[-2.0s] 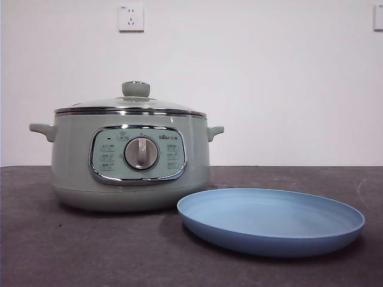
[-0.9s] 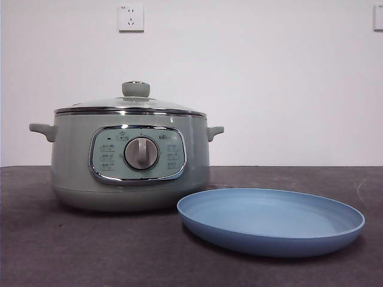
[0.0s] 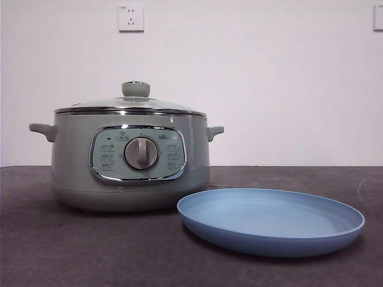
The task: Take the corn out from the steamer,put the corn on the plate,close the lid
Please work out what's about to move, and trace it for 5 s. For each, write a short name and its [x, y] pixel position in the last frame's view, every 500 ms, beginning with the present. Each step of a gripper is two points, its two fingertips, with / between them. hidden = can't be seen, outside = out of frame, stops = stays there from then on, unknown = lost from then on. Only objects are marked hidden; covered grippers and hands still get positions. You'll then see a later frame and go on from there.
glass lid with knob: [130, 103] [130, 103] [130, 103] [130, 103] [130, 103] [130, 103] [130, 102] [130, 99] [124, 48] [98, 2] hidden
left gripper: outside outside outside [91, 39]/[125, 18] [120, 82]/[153, 73] [123, 97]/[152, 94] [128, 94]/[152, 92] [126, 91]/[151, 89] [126, 48]/[152, 47] outside outside
right gripper: outside [305, 0]/[339, 2] [305, 0]/[339, 2] [305, 0]/[339, 2] [305, 0]/[339, 2] [305, 0]/[339, 2] [305, 0]/[339, 3] [305, 0]/[340, 3] [300, 0]/[336, 8] [262, 0]/[302, 22] [194, 3]/[238, 38]

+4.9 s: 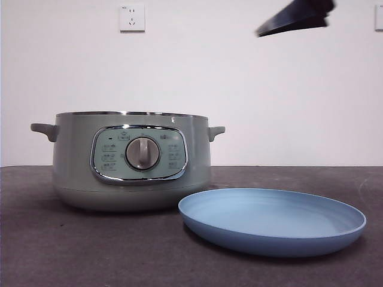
yellow corn cob: hidden hidden hidden hidden hidden [187, 0] [276, 49] [280, 160] [271, 206] [271, 210] [269, 210]
right gripper: [214, 0]/[257, 34] [144, 13]/[190, 50] [103, 83]/[152, 101] [101, 138]/[151, 147] [98, 157]/[135, 161] outside [259, 71]/[296, 61] [245, 160]/[277, 154] [239, 202]/[267, 196] [227, 105]/[285, 130] outside

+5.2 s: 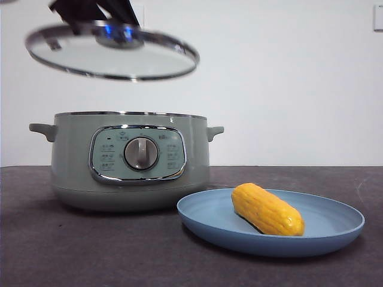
glass lid with knob: [113, 50] [131, 79] [133, 99] [131, 100] stops
left gripper: [112, 29]/[138, 27] [128, 65]/[154, 64] [132, 89]/[156, 87] [130, 91]/[155, 90] [130, 96]/[155, 95] [130, 96]/[155, 94] [123, 87]/[156, 82] [119, 71]/[153, 62] outside outside outside

